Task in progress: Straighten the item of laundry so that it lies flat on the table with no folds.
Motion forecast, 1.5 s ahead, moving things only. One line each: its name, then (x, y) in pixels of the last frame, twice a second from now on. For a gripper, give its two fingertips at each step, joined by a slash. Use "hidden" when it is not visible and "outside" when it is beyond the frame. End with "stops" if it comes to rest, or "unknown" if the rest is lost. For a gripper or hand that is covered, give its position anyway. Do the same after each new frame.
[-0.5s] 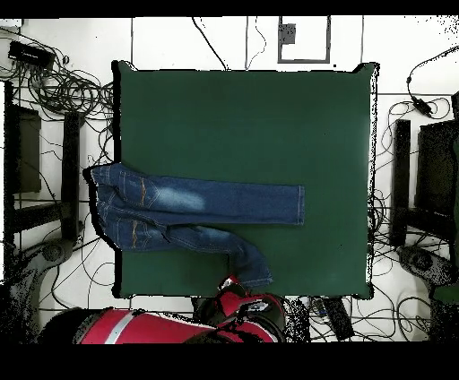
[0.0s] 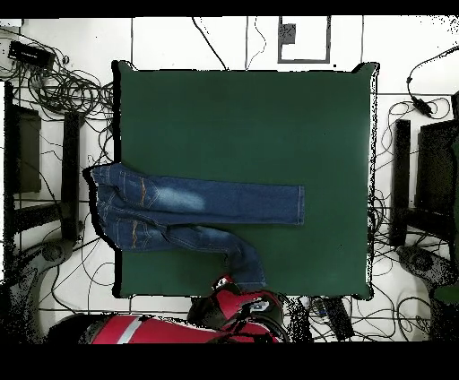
robot gripper: (232, 273)/(228, 272) (227, 275)/(222, 273) (219, 280)/(214, 278) (212, 284)/(207, 281)

